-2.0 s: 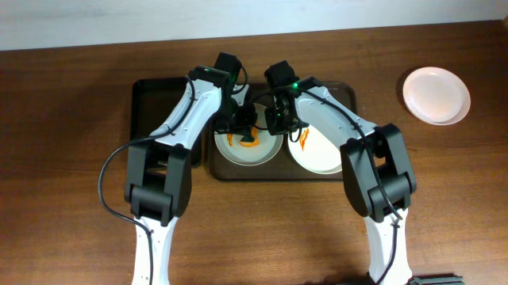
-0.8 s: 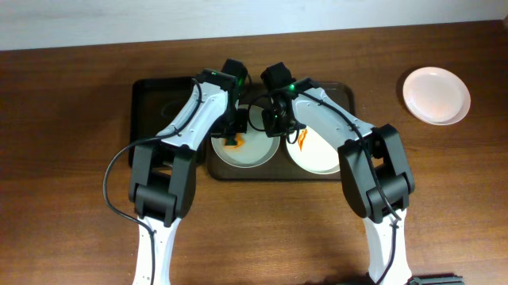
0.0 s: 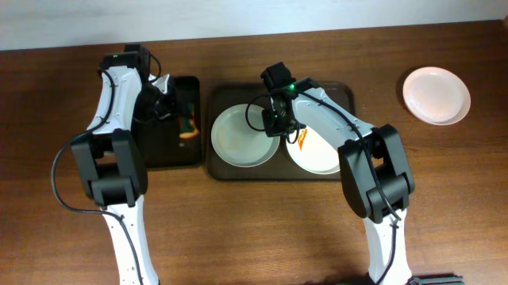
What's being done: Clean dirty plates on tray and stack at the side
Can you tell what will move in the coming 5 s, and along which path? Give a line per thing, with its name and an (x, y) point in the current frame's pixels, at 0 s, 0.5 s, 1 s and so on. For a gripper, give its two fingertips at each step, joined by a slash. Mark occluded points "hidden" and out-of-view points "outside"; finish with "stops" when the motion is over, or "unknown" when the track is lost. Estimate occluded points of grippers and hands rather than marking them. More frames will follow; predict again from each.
pale grey-green plate: (245, 135) (252, 126) (254, 85) (320, 70) (422, 91) (439, 96) stops
cream white plate: (321, 142) (321, 142) (321, 142) (321, 142) (321, 142) (321, 142) (319, 141) (309, 137) (288, 131) (274, 124) (273, 124)
robot's left gripper: (173, 128)/(194, 118) (148, 117)/(177, 103) (148, 117)/(177, 103) (148, 117)/(177, 103) (148, 117)/(177, 103) (148, 117)/(177, 103) (148, 117)/(177, 103) (148, 117)/(177, 103) (148, 117)/(177, 103) (148, 117)/(177, 103) (148, 124)/(175, 114)
robot's right gripper: (278, 130)/(279, 130) (279, 130)/(279, 130) (283, 70)/(283, 70) (336, 62)/(337, 62) (492, 103)/(494, 106) (379, 115)/(403, 131) (345, 154)/(360, 163) (319, 152)/(325, 154) (312, 150)/(317, 152) (306, 127)/(306, 127) (304, 126)/(305, 126)

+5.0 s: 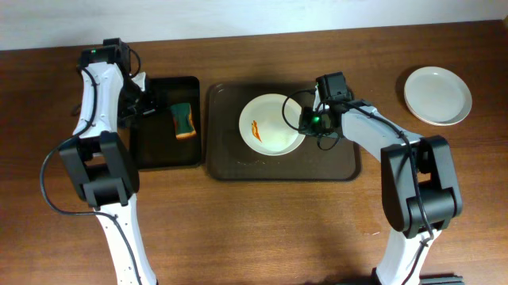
green and orange sponge: (183, 120) (183, 121) (181, 122) (177, 119) (174, 113) (169, 103) (172, 121) (170, 117) (170, 97) (162, 84) (160, 83)
robot's left gripper: (144, 127)/(173, 116) (176, 124)/(193, 122) (168, 137)/(190, 134) (166, 109)/(191, 107) (166, 116)/(185, 115) (169, 92)/(169, 92) (168, 119)/(180, 118) (171, 95)/(171, 95) (163, 92)/(163, 92) (161, 107)/(161, 107) (173, 106)/(173, 106)

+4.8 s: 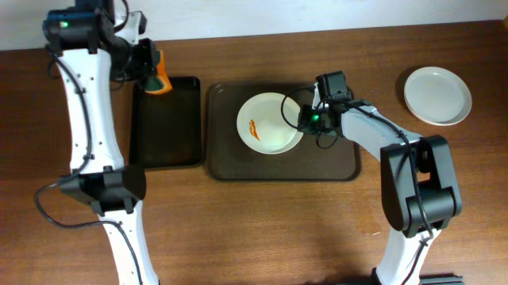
green and orange sponge: (157, 76) (177, 94) (234, 105) (266, 124) (242, 123) (246, 134) (260, 129) hidden hidden (167, 126) (166, 123)
cream white plate: (270, 123) (270, 123) (270, 123) (269, 124) (264, 126) (266, 127) (266, 125) (262, 124) (264, 122) (276, 119) (297, 115)
robot's left gripper: (156, 72)/(156, 72) (171, 111)/(171, 111) (252, 110)/(252, 110) (275, 118)/(275, 118) (235, 114)/(235, 114) (257, 132)/(257, 132) (257, 118)/(257, 118) (237, 122)/(237, 122) (165, 95)/(165, 95) (150, 118)/(177, 111) (136, 90)/(172, 80)
robot's right gripper: (302, 124)/(303, 124) (302, 125)/(303, 125) (302, 125)/(302, 125) (301, 125)/(302, 125) (298, 126)/(298, 126) (299, 126)/(299, 126) (298, 126)/(299, 126) (298, 126)/(298, 126) (302, 123)/(302, 123) (303, 124)/(303, 124) (315, 94)/(321, 92)

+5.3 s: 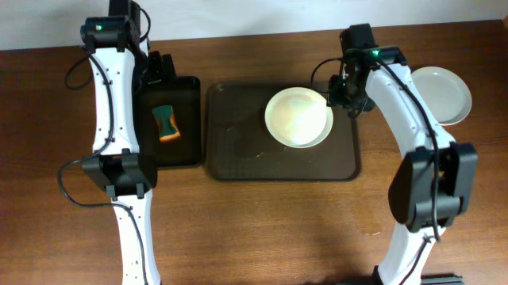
cream white plate: (298, 117) (298, 118) (296, 99) (294, 90) (413, 87) (439, 96) stops
robot's right gripper: (332, 104)/(352, 106) (330, 123)/(331, 123) (325, 91)/(326, 91) (318, 88)/(318, 88) (480, 111)/(480, 111) (453, 100)/(473, 129) (420, 131)/(451, 157) (397, 165)/(425, 191) (354, 170)/(389, 184) (344, 170)/(383, 173) (355, 186)/(394, 187)

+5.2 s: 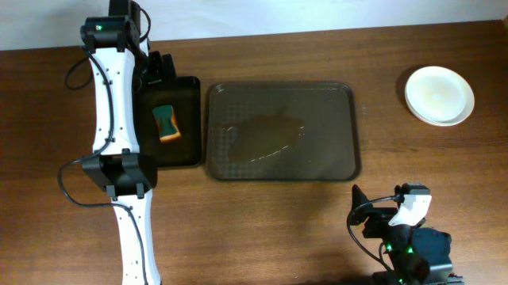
robot's left gripper: (136, 91)/(172, 80) (136, 90)/(172, 80) (136, 90)/(172, 80) (136, 90)/(172, 80) (136, 90)/(172, 80) (136, 90)/(172, 80) (157, 105)/(192, 98) (133, 137)/(171, 127) (116, 190)/(154, 177) (111, 192)/(154, 184) (110, 190)/(155, 185)
robot's right gripper: (355, 187)/(395, 187) (354, 179)/(393, 180) (353, 172)/(393, 169) (353, 171)/(394, 168) (357, 170)/(399, 168) stops

